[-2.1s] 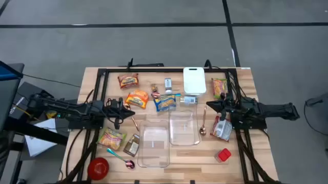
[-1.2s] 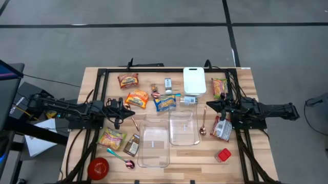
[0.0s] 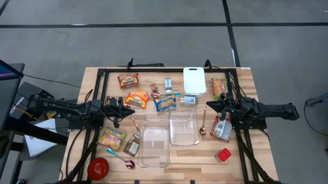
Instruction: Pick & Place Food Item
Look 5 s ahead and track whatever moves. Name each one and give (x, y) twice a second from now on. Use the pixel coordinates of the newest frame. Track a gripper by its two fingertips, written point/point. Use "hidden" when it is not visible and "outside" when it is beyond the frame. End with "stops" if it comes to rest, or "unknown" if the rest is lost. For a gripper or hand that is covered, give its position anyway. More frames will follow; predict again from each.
robot's left gripper: (135, 111)/(135, 111) (125, 96)/(125, 96) (116, 84)/(115, 84) (101, 67)/(102, 71) (97, 61)/(99, 70) (100, 58)/(104, 65) (104, 57)/(109, 63) (111, 58)/(115, 65) stops
robot's right gripper: (206, 103)/(206, 103) (206, 103)/(206, 103) (215, 88)/(215, 87) (259, 70)/(259, 69) (251, 56)/(250, 55) (238, 48)/(244, 46) (235, 62)/(244, 60) (221, 91)/(226, 89) (216, 93)/(221, 91) (211, 95)/(216, 93) (216, 94)/(220, 92)

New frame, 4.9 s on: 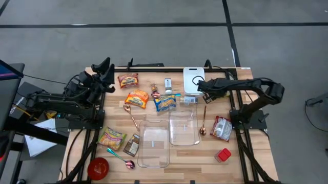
green and pink ramen packet: (220, 88) (220, 88) (223, 87) (216, 79) (200, 73) (188, 70) (185, 71) (185, 72) (185, 74) stops
robot's left gripper: (109, 57)/(113, 64) (109, 58)/(113, 64) (110, 58)/(113, 64) (115, 59)/(120, 63) (130, 55)/(137, 60) (150, 46)/(155, 58) (169, 56)/(169, 68) (174, 63)/(173, 74) (173, 63)/(172, 73) (173, 68)/(173, 69) (173, 70)/(173, 70)
robot's right gripper: (216, 94)/(220, 92) (222, 92)/(222, 92) (229, 90)/(229, 90) (221, 74)/(221, 74) (202, 68)/(202, 68) (192, 63)/(192, 63) (191, 69)/(191, 69) stops

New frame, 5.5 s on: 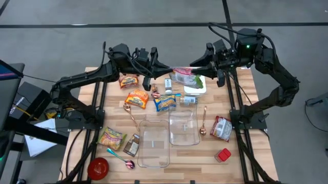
green and pink ramen packet: (186, 77) (181, 83) (174, 93) (157, 113) (154, 128) (158, 134) (157, 135) (156, 134) (155, 134) (153, 140) (154, 144)
robot's left gripper: (173, 70)/(173, 70) (173, 70)/(173, 70) (165, 87)/(165, 87) (150, 112)/(150, 112) (148, 127)/(148, 127) (153, 131)/(153, 131) (154, 129)/(154, 129) (151, 130)/(151, 130) (151, 130)/(151, 130) (151, 123)/(151, 125) (148, 112)/(148, 115)
robot's right gripper: (191, 71)/(190, 65) (191, 70)/(190, 62) (192, 68)/(191, 60) (193, 65)/(193, 57) (193, 69)/(193, 62) (192, 74)/(192, 67) stops

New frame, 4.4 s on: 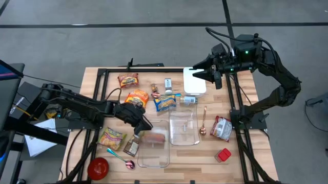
green and pink ramen packet: (112, 139) (112, 139) (112, 139) (112, 139) (112, 139) (112, 139) (112, 139) (112, 138) (115, 138) (121, 137) (126, 131)
robot's left gripper: (151, 126)/(151, 129) (149, 113)/(149, 116) (134, 122)/(134, 126) (124, 130)/(124, 135) (125, 132)/(125, 137) (125, 132)/(125, 137) (125, 132)/(126, 137) (126, 134)/(126, 135) (128, 135)/(128, 135) (131, 134)/(131, 134) (131, 129)/(131, 129)

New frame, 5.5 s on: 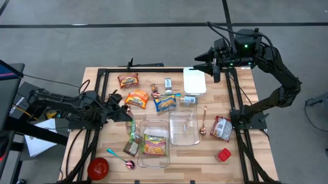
green and pink ramen packet: (131, 125) (152, 129) (152, 131) (152, 132) (153, 132) stops
robot's left gripper: (133, 120)/(133, 120) (155, 121)/(155, 121) (160, 123)/(160, 123) (159, 128)/(159, 128) (159, 125)/(159, 125) (138, 103)/(136, 105) (129, 96)/(127, 99) (128, 90)/(128, 93) (115, 85)/(115, 88) (116, 86)/(116, 88) (119, 87)/(119, 89)
robot's right gripper: (194, 67)/(195, 60) (194, 64)/(195, 57) (195, 63)/(197, 56) (196, 65)/(197, 57) (196, 64)/(197, 57) (189, 73)/(191, 66) (173, 107)/(173, 102) (167, 122)/(167, 122) (160, 140)/(160, 140) (158, 144)/(158, 144) (161, 134)/(161, 134)

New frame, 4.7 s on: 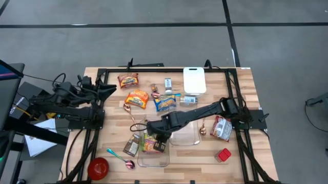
robot's left gripper: (118, 86)/(117, 88) (120, 87)/(120, 89) (120, 87)/(120, 89) (122, 92)/(122, 95) (133, 85)/(136, 88) (133, 81)/(138, 81) (130, 91)/(135, 92) (128, 95)/(134, 96) (130, 94)/(135, 95) (128, 94)/(131, 95) (129, 95)/(131, 95)
robot's right gripper: (160, 140)/(160, 140) (160, 131)/(160, 131) (160, 128)/(160, 128) (171, 112)/(171, 112) (197, 90)/(197, 90) (210, 67)/(211, 67) (214, 67)/(215, 66) (222, 62)/(224, 61) (219, 66)/(220, 64) stops

